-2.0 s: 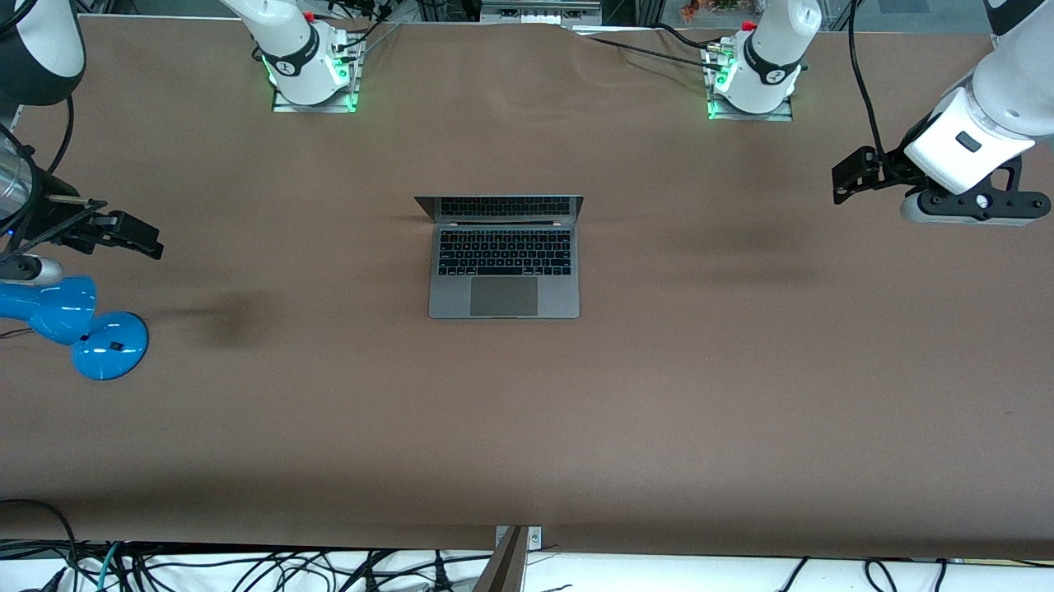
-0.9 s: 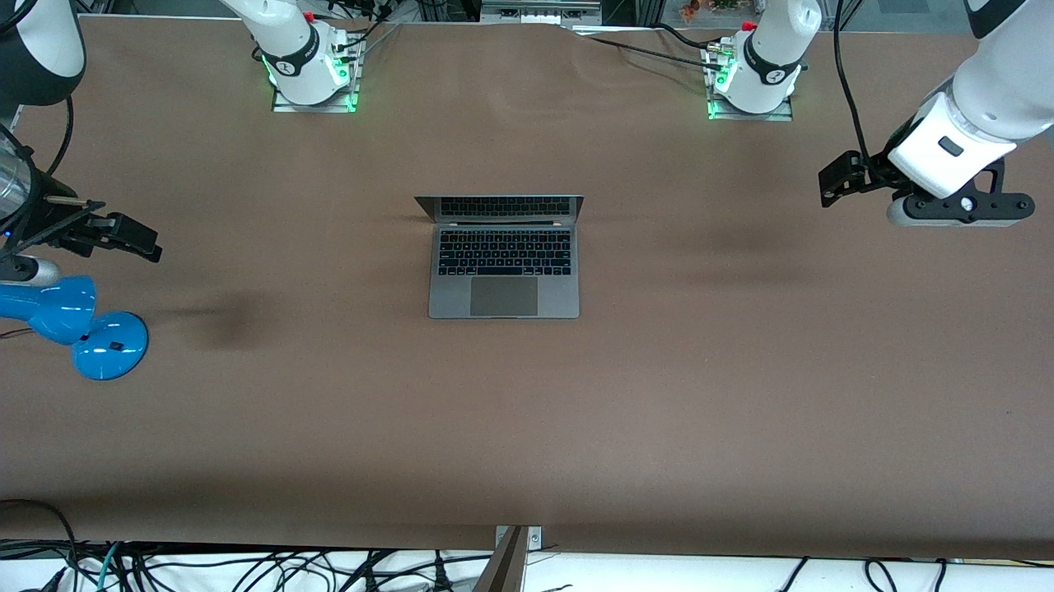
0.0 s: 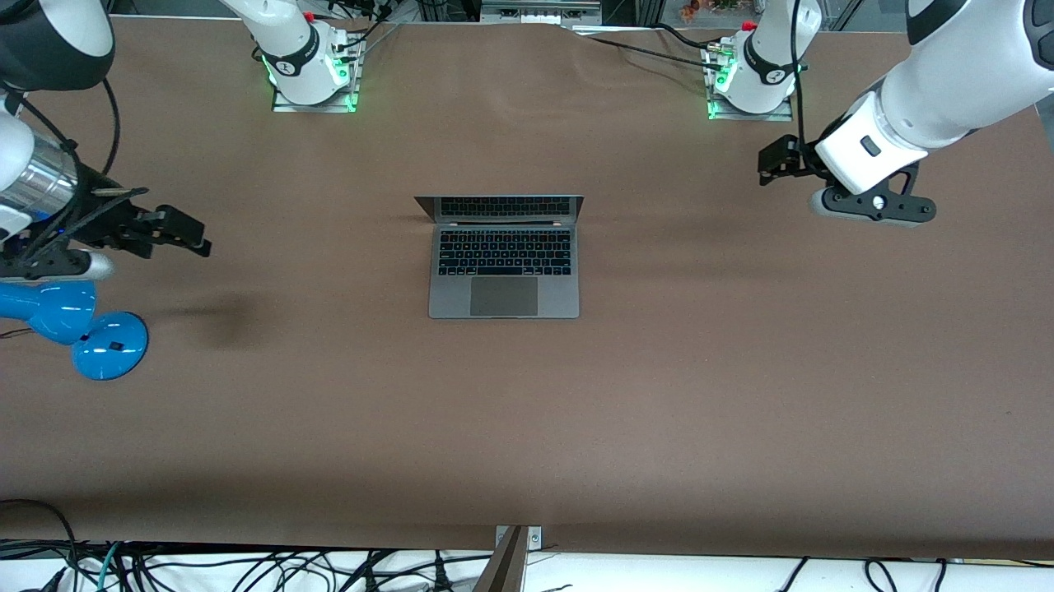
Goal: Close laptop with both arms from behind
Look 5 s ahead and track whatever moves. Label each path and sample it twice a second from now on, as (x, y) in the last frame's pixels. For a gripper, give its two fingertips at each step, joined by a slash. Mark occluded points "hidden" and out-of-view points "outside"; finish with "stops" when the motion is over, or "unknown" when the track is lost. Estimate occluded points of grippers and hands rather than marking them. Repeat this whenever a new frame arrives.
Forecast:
robot's left gripper: (763, 179)/(824, 187) (662, 172)/(718, 177) (588, 153)/(631, 152) (582, 148)/(587, 147) (574, 179)/(574, 179) (569, 197)/(570, 197) (569, 211)/(570, 211) (565, 224)/(566, 223) (569, 237)/(569, 237) (569, 262)/(570, 261) (569, 281)/(569, 281)
robot's right gripper: (154, 253)/(208, 252) (263, 232)/(281, 228) (377, 195)/(382, 194) (426, 186)/(431, 186) (444, 179)/(449, 179) (450, 177)/(450, 177) (441, 190)/(442, 190) (432, 211)/(433, 211) (439, 228)/(440, 228) (443, 249)/(444, 249) (439, 266)/(440, 266)

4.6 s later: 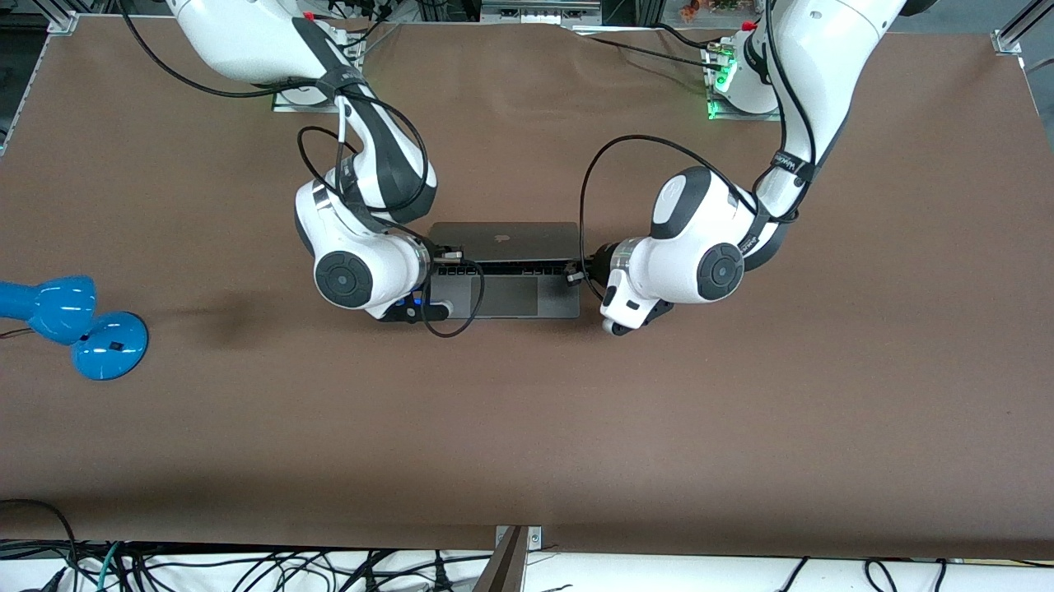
robot's left gripper: (569, 264)/(570, 264) (569, 283)/(569, 283) (568, 296)/(568, 295) (567, 305)/(568, 305) (567, 311)/(567, 311) (560, 297)/(561, 296) (557, 292)/(557, 291) (556, 292)/(557, 291) (549, 301)/(573, 291) (578, 299)/(620, 286) (619, 254)/(668, 243)
robot's right gripper: (443, 251)/(443, 251) (440, 268)/(440, 268) (441, 283)/(441, 283) (440, 294)/(440, 294) (438, 305)/(438, 305) (439, 313)/(440, 312) (440, 313)/(440, 313) (440, 313)/(440, 313) (434, 325)/(450, 323) (395, 328)/(439, 323) (289, 324)/(344, 319)

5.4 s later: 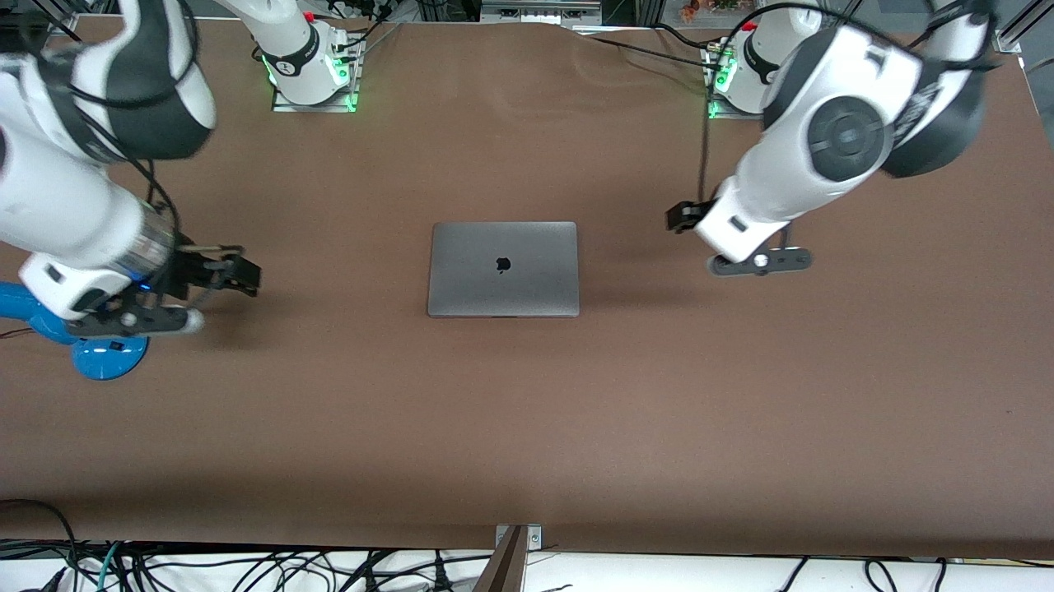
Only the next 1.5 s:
robot's left gripper: (676, 227)/(732, 223) (775, 187)/(835, 189) (850, 161)/(912, 165) (857, 156)/(921, 160)
robot's right gripper: (190, 294)/(254, 291) (128, 253)/(194, 255) (100, 215)/(165, 220) (105, 197)/(167, 203)

